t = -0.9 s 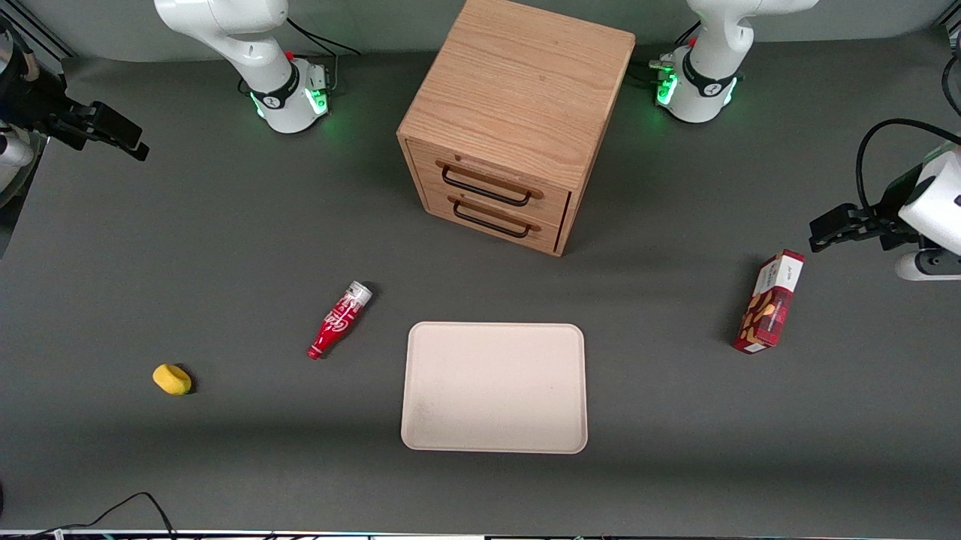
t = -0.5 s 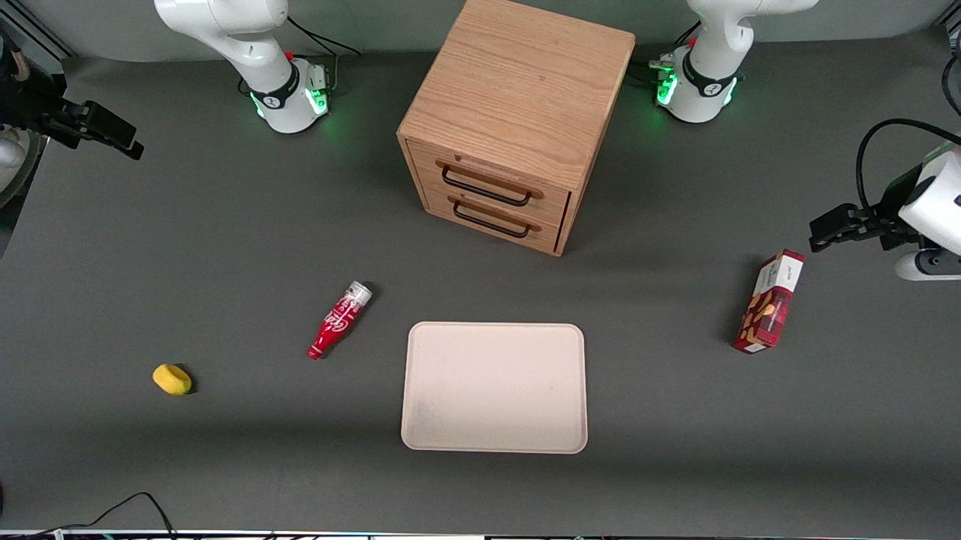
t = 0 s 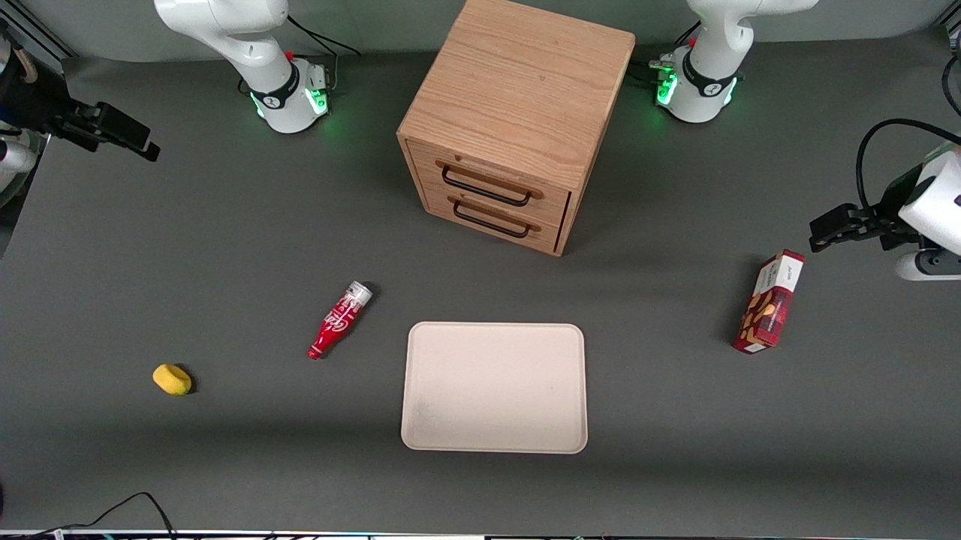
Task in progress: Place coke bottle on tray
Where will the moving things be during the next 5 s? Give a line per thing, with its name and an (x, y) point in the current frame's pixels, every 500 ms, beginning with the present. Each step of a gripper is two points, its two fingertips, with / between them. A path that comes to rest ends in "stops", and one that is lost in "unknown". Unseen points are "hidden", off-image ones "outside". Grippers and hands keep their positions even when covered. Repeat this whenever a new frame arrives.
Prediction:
red coke bottle: (341, 318) (341, 318) (341, 318) (341, 318) (340, 318) (339, 318) (306, 300) (283, 283) (369, 328) (424, 354) (426, 363)
gripper: (102, 147)/(156, 156) (234, 215)/(279, 241) (307, 280)/(340, 306) (322, 299)/(351, 323) (330, 304)/(357, 328) (337, 311)/(353, 324) (303, 298)/(324, 311) (277, 273)/(306, 282) (368, 323)/(395, 328) (418, 349)/(441, 351) (418, 359)/(440, 359)

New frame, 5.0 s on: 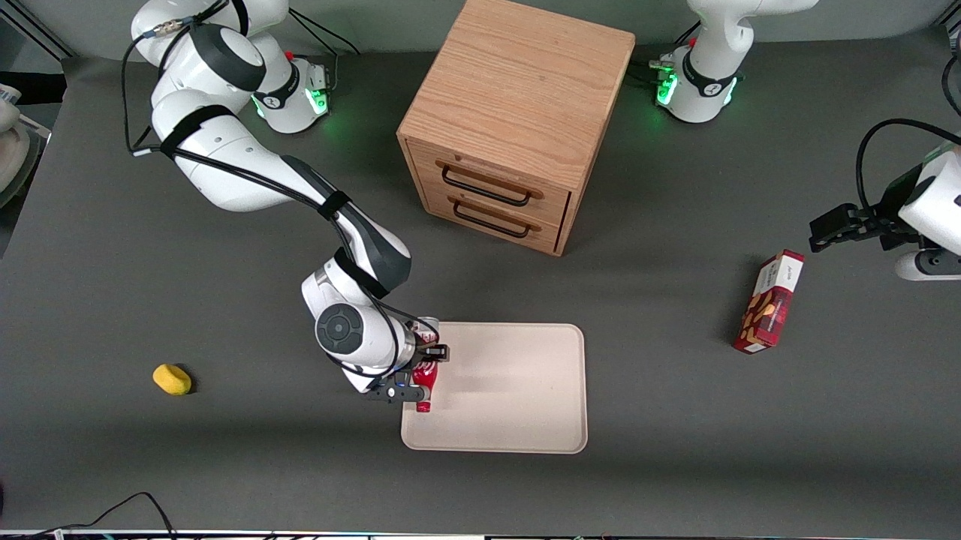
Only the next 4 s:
gripper: (418, 358)/(441, 358) (418, 363)/(441, 363) (414, 363)/(446, 362) (411, 363)/(449, 362) (402, 364)/(443, 364) (308, 316)/(361, 320) (155, 188)/(213, 206) (110, 138)/(163, 159) (130, 130)/(177, 150)

